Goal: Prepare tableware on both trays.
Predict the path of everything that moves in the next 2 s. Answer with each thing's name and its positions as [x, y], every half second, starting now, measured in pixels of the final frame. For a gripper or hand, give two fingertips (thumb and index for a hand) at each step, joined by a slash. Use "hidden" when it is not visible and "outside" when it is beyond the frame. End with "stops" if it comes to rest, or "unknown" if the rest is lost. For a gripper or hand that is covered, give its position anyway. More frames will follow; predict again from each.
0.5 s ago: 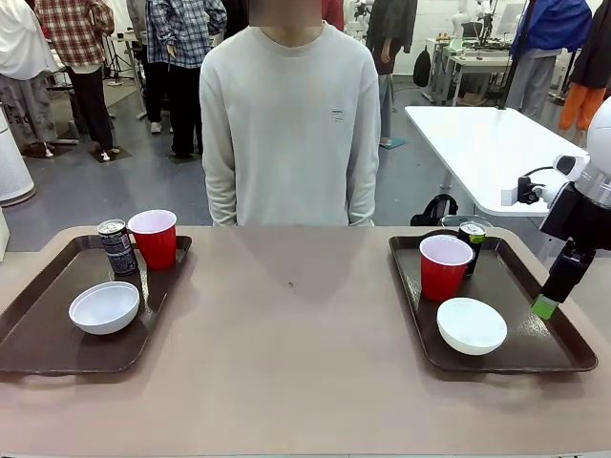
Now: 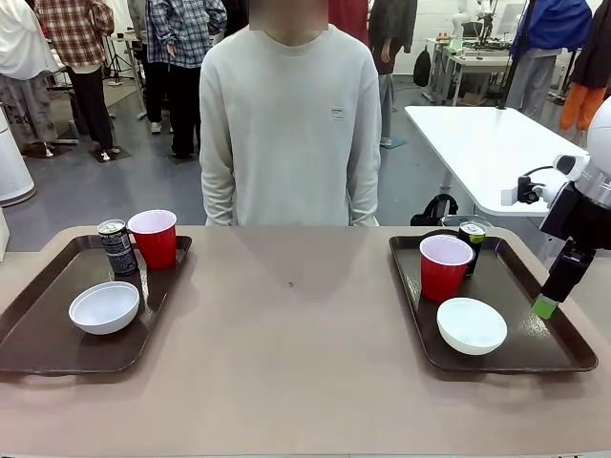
human hand on the left: outside outside [237, 226]/[232, 234] [215, 196]/[203, 199] [189, 217]/[164, 214]
robot's right gripper: [556, 289]/[540, 313] outside/[597, 274] outside outside outside

